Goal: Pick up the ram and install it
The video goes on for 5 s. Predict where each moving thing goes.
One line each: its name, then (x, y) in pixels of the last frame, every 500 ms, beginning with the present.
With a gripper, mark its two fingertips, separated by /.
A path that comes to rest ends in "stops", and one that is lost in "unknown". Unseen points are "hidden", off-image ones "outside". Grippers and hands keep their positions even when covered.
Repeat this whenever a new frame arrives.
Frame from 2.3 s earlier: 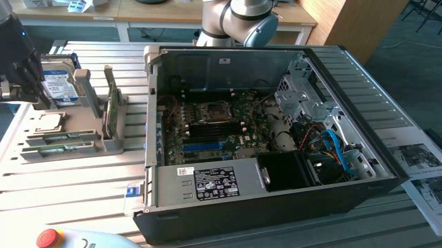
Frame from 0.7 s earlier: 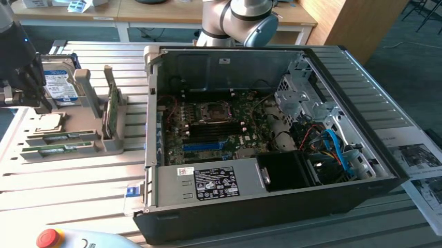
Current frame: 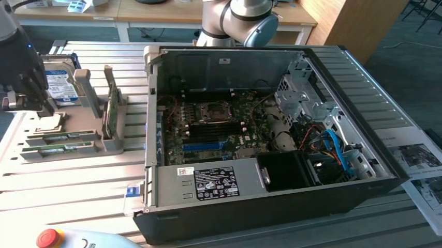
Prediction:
gripper: (50, 114)/(50, 114) (51, 116)/(51, 117) (53, 119)/(53, 119) (54, 121)/(54, 121) (55, 123)/(55, 123) (55, 123)/(55, 123) (56, 123)/(56, 123) (58, 123)/(58, 123) (59, 123)/(59, 124) stops

